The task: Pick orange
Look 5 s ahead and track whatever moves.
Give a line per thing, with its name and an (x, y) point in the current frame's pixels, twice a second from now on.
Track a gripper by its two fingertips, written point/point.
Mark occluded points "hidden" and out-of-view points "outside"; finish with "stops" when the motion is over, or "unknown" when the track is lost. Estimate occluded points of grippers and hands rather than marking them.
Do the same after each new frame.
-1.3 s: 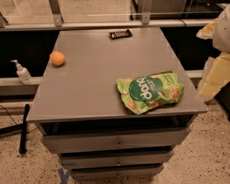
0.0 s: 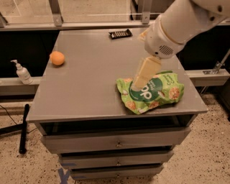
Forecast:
orange: (57, 58) (57, 58) (57, 58) (57, 58) (57, 58) (57, 58) (57, 58) (57, 58) (57, 58) (64, 49) (71, 40)
robot gripper: (135, 88)/(139, 38) (112, 82)/(118, 35) (102, 79)/(110, 35) (98, 79)/(108, 35) (83, 73)/(99, 32) (68, 68)/(84, 32) (56, 67)/(72, 35) (52, 67)/(66, 42) (50, 64)/(57, 51) (57, 54)/(63, 43) (64, 44)/(70, 34)

